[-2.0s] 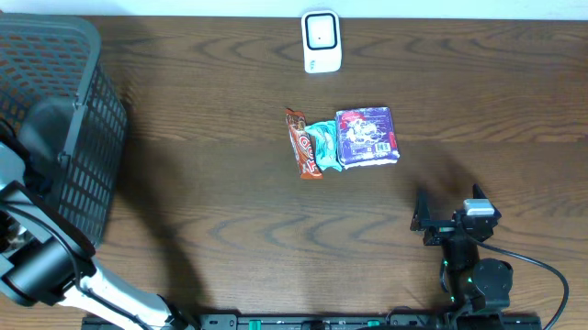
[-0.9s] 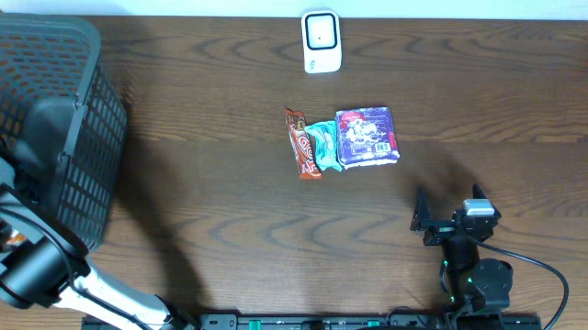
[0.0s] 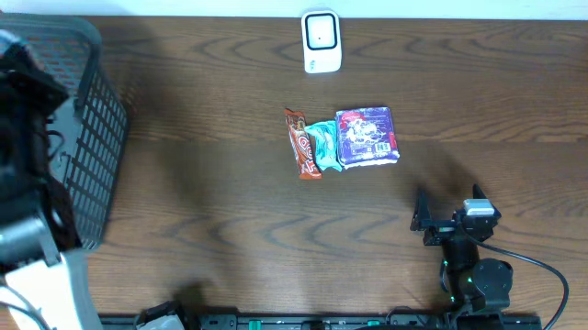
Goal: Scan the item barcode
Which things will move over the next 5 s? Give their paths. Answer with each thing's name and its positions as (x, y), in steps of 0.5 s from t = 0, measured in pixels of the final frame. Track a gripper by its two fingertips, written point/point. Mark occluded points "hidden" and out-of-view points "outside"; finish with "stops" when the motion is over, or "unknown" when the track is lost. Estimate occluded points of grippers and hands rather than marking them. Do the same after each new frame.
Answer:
small orange tissue packet: (13, 46) (187, 27) (286, 62) (272, 143) (271, 144) (270, 142) (268, 141) (268, 140) (269, 140) (284, 137) (286, 137)
left gripper: (26, 53)/(4, 49) (198, 39)/(176, 35) (294, 73)/(277, 66) (285, 147)/(264, 139) (284, 147)/(260, 139) (268, 137)/(247, 134) (252, 128)/(234, 129) (251, 121)/(234, 128) (256, 131)/(246, 141) (269, 137)/(265, 147) (261, 123)/(260, 140)

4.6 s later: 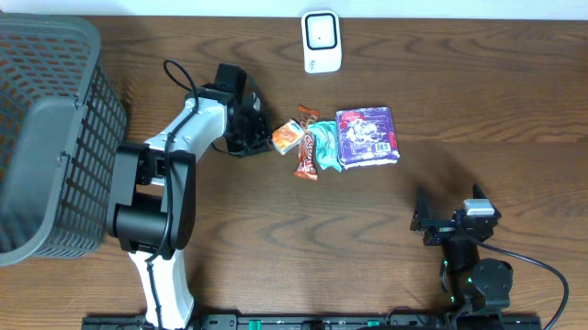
left gripper: (272, 138)/(269, 148) (258, 119)/(258, 138) (249, 108)/(251, 133) stops
right gripper: (421, 189)/(476, 184) (421, 189)/(476, 184) (421, 189)/(476, 184) (420, 190)/(472, 183) (416, 194)/(452, 179) (410, 186)/(427, 165) (399, 157)/(393, 139) (392, 147)/(382, 133) (385, 141)/(376, 131) (380, 138)/(373, 132) (391, 137)/(384, 132)

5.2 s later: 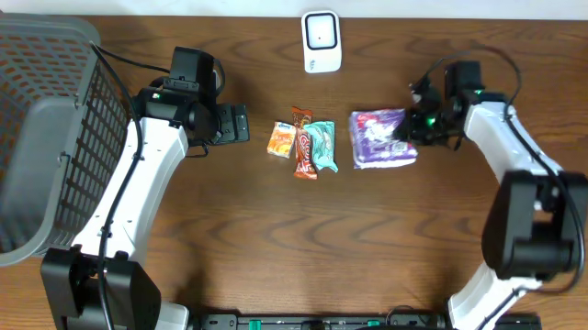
purple and pink soft pack: (382, 138) (418, 133) (387, 136) (363, 139) (363, 139) (362, 138) (364, 86) (345, 28) (322, 13) (320, 13) (435, 51)
right gripper: (399, 138)/(393, 133) (404, 139)/(397, 130) (380, 126)/(372, 110) (367, 117)/(359, 99) (382, 133)/(374, 126) (374, 150)/(367, 146) (376, 103)/(371, 98) (357, 49)/(353, 41) (332, 34)/(331, 25) (326, 35)/(327, 26) (438, 66)/(436, 58)

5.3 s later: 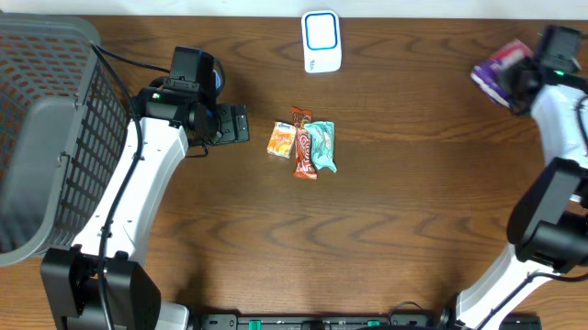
purple and pink soft pack: (504, 73) (515, 95) (525, 117) (536, 130) (548, 128) stops
right gripper: (504, 84)/(501, 77) (495, 95)/(488, 86) (485, 105)/(475, 95) (484, 116)/(472, 105) (494, 126)/(484, 115) (507, 116)/(497, 105) (439, 86)/(426, 75) (349, 108)/(337, 99) (314, 126)/(306, 117) (305, 145)/(298, 134) (309, 150)/(296, 145)

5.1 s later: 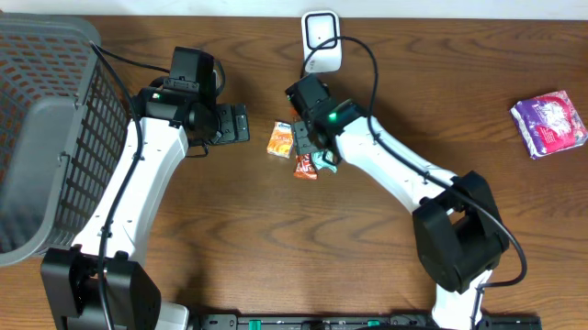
teal snack packet: (322, 146) hidden (322, 146) (333, 140) (345, 134) (350, 119) (347, 90) (343, 61) (339, 24) (312, 8) (307, 4)
right gripper: (311, 150)/(296, 147) (320, 138)/(299, 155) (329, 136)/(311, 147) (339, 139)/(326, 143) (349, 142)/(341, 140) (354, 132)/(350, 127) (349, 104)/(350, 98) (344, 75)/(350, 70) (338, 45)/(346, 39) (311, 21)/(319, 17) (306, 14)/(315, 10)

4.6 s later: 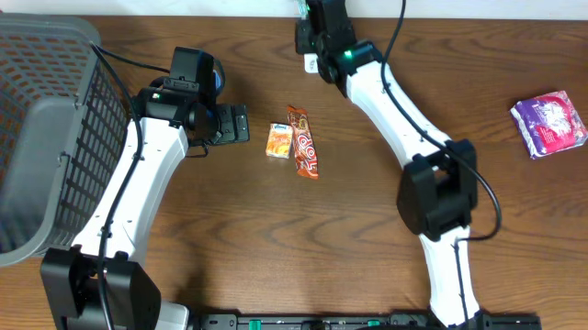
red-brown candy bar: (303, 142) (303, 142) (303, 142) (303, 142) (303, 142) (303, 142) (303, 142) (302, 142) (312, 120) (323, 86) (323, 46)
teal snack packet: (306, 6) (307, 4) hidden (506, 98) stops
right gripper: (304, 16)/(312, 13) (307, 13)/(315, 9) (384, 7)/(393, 4) (462, 81)/(481, 79) (465, 78)/(482, 80) (385, 70)/(387, 54) (337, 100)/(343, 85) (301, 137)/(316, 132) (304, 122)/(319, 119) (314, 88)/(329, 85) (315, 48)/(329, 44)

